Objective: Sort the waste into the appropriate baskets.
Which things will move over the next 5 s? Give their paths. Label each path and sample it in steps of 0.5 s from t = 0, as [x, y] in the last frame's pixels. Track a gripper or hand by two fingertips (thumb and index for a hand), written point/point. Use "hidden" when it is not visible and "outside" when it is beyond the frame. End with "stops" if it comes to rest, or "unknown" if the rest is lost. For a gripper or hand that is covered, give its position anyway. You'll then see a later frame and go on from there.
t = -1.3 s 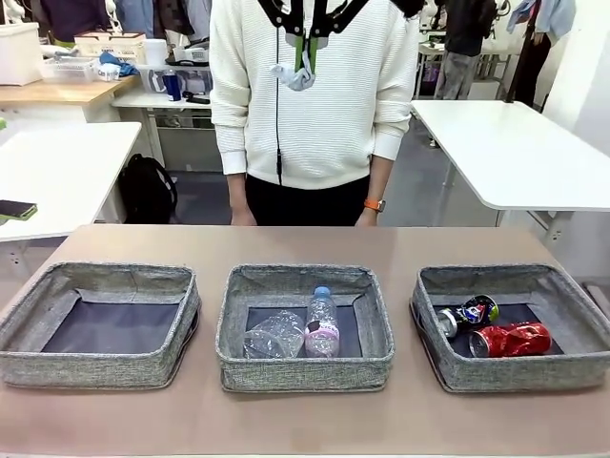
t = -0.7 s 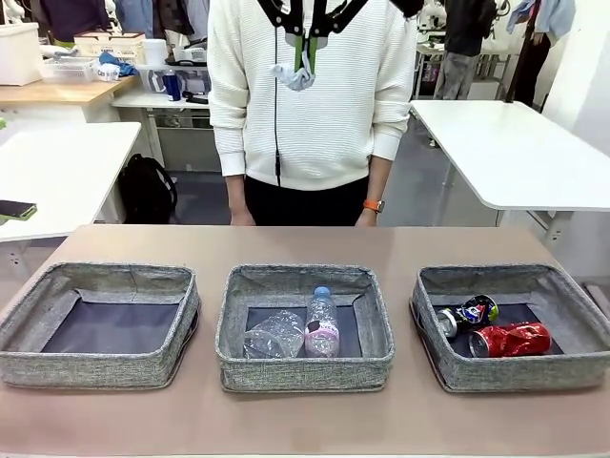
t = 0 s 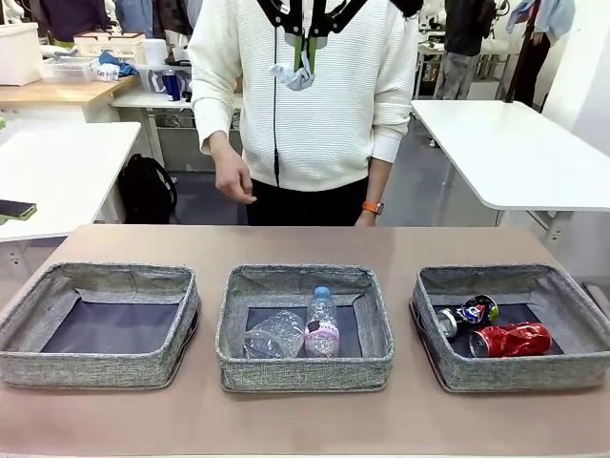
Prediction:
crumpled white paper: [294, 73] [294, 73] [294, 73] [192, 148] [104, 250] [111, 256] [99, 291] [115, 315] [130, 339] [136, 348] [136, 348]
hand on the left: [250, 194]/[255, 199] [197, 214]/[153, 221] [196, 213]/[149, 220] [196, 213]/[148, 221] [194, 213]/[145, 221] [195, 215]/[148, 223] outside outside outside outside outside
robot's left gripper: outside/[31, 209] outside/[31, 209] outside/[31, 209] outside/[5, 258] outside outside stops
robot's right gripper: [308, 68]/[302, 67] [308, 68]/[302, 67] [308, 68]/[302, 67] [249, 82]/[244, 82] [115, 231]/[110, 232] [120, 243]/[116, 244] [111, 279]/[107, 280] [144, 269]/[100, 286] [161, 255]/[108, 275] [164, 254]/[109, 274] [299, 239]/[238, 251]

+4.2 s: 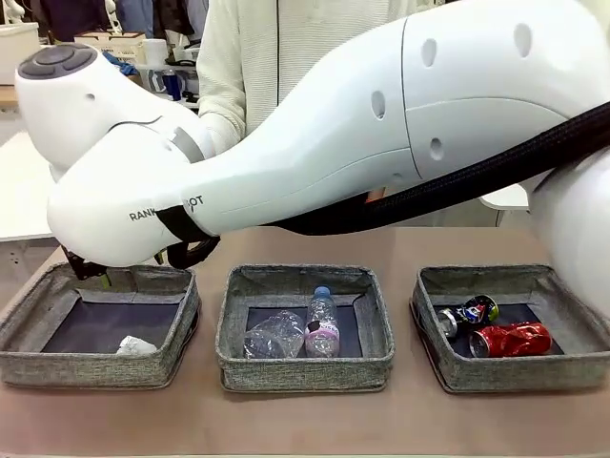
hand on the left: outside outside [230, 228]/[223, 242] [214, 236]/[209, 250] [214, 237]/[209, 251] [219, 237]/[213, 251] [224, 236]/[218, 250] [228, 236]/[222, 251] [231, 237]/[225, 252] [232, 237]/[226, 252] [236, 237]/[230, 252]
robot's right gripper: [157, 258]/[112, 275] [196, 237]/[139, 255] [330, 249]/[267, 260] [292, 247]/[230, 252] [292, 251]/[229, 249] [292, 251]/[229, 249] [289, 255]/[227, 245] [311, 249]/[257, 214] [370, 218]/[351, 163] [436, 226]/[431, 171] [479, 212]/[478, 156]

